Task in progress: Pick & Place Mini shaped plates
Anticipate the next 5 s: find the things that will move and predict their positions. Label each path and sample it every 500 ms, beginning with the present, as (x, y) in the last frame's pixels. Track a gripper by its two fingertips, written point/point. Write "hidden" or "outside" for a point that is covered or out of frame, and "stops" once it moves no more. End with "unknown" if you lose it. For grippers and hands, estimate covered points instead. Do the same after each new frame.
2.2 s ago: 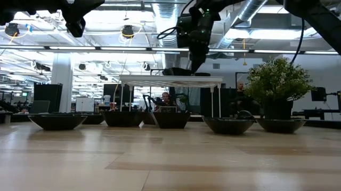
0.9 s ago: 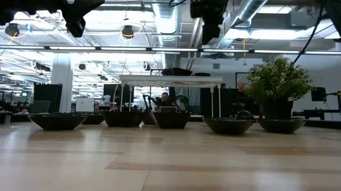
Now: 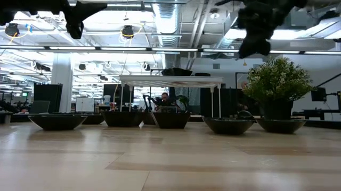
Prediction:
robot's left gripper: (105, 27)/(100, 10) (107, 18)/(102, 1) (119, 32)/(116, 16) (125, 83)/(129, 72) (125, 90)/(131, 79) (128, 106)/(137, 98) (124, 107)/(134, 101) (117, 115)/(126, 110) (121, 119)/(131, 115) (116, 121)/(126, 118) (110, 124)/(121, 120)
robot's right gripper: (238, 53)/(239, 57) (243, 52)/(244, 56) (231, 33)/(232, 38) (230, 28)/(230, 34) (242, 9)/(241, 15) (242, 11)/(241, 17) stops

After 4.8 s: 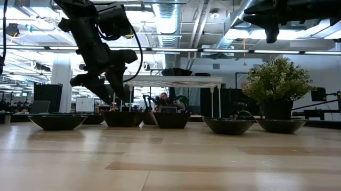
robot's left gripper: (110, 124)/(121, 120) (109, 129)/(121, 125) (108, 135)/(120, 132) (114, 130)/(121, 127) (117, 128)/(120, 127) (114, 118)/(124, 112) (102, 131)/(113, 128) (107, 130)/(116, 128) (110, 128)/(119, 126) (112, 135)/(121, 133) (113, 138)/(119, 137)

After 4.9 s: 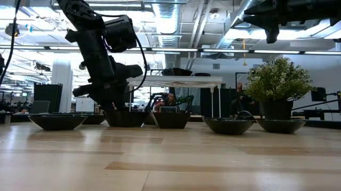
black square mini bowl: (126, 119) (128, 119) (131, 108) (139, 66) (160, 41) (176, 35) (177, 53) (176, 60) (176, 63) stops
robot's left gripper: (114, 136)/(121, 134) (117, 136)/(118, 136) (116, 128)/(117, 128) (125, 86)/(125, 86) (148, 52)/(148, 52) (167, 52)/(168, 52) (167, 70)/(167, 70) (166, 77)/(166, 77) stops

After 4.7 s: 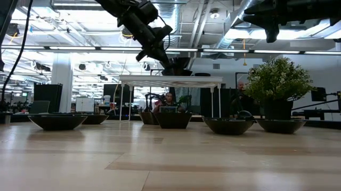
black square mini bowl: (175, 64) (176, 66) (177, 69) (177, 72) stops
robot's left gripper: (165, 79)/(166, 78) (165, 79)/(167, 77) (150, 68)/(153, 65) (148, 76)/(152, 71) (135, 96)/(142, 89) (141, 93)/(149, 84) (142, 92)/(149, 85) (132, 86)/(139, 78) (119, 58)/(123, 48) (115, 56)/(118, 46) (115, 56)/(118, 46)
robot's right gripper: (242, 12)/(241, 18) (242, 12)/(241, 18) (242, 12)/(241, 18) (242, 12)/(241, 18) (242, 11)/(241, 18) (237, 19)/(237, 25) (236, 19)/(235, 26) (225, 18)/(223, 25) (198, 41)/(200, 43) (191, 56)/(194, 56) (191, 66)/(194, 66)

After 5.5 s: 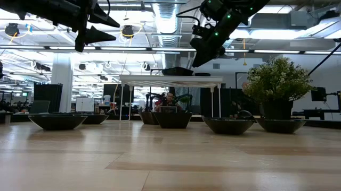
robot's left gripper: (115, 56)/(118, 46) (115, 56)/(118, 46) (115, 56)/(118, 46) (115, 56)/(118, 46) (115, 56)/(118, 46) (115, 55)/(118, 47) (115, 54)/(118, 47) (103, 55)/(104, 46) (101, 56)/(101, 46) (102, 57)/(102, 48) (103, 59)/(103, 50)
robot's right gripper: (191, 66)/(194, 66) (192, 66)/(193, 66) (191, 65)/(191, 65) (187, 66)/(187, 66) (190, 67)/(190, 67) (192, 36)/(193, 36) (185, 54)/(185, 55) (185, 87)/(183, 90) (178, 105)/(175, 106) (169, 116)/(167, 116) (172, 118)/(172, 117)

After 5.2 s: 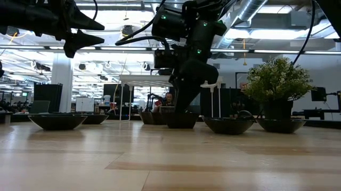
black square mini bowl: (180, 120) (173, 92) (162, 52) (154, 23) (160, 33) (167, 42) (171, 51) (173, 56) (174, 62) (172, 61) (171, 60)
robot's right gripper: (173, 118)/(173, 117) (169, 96)/(169, 96) (157, 36)/(157, 36) (155, 14)/(155, 14) (171, 38)/(171, 38) (172, 41)/(172, 41) (175, 44)/(175, 44) (177, 53)/(177, 53) (179, 58)/(179, 58) (177, 57)/(177, 57) (177, 55)/(177, 55)

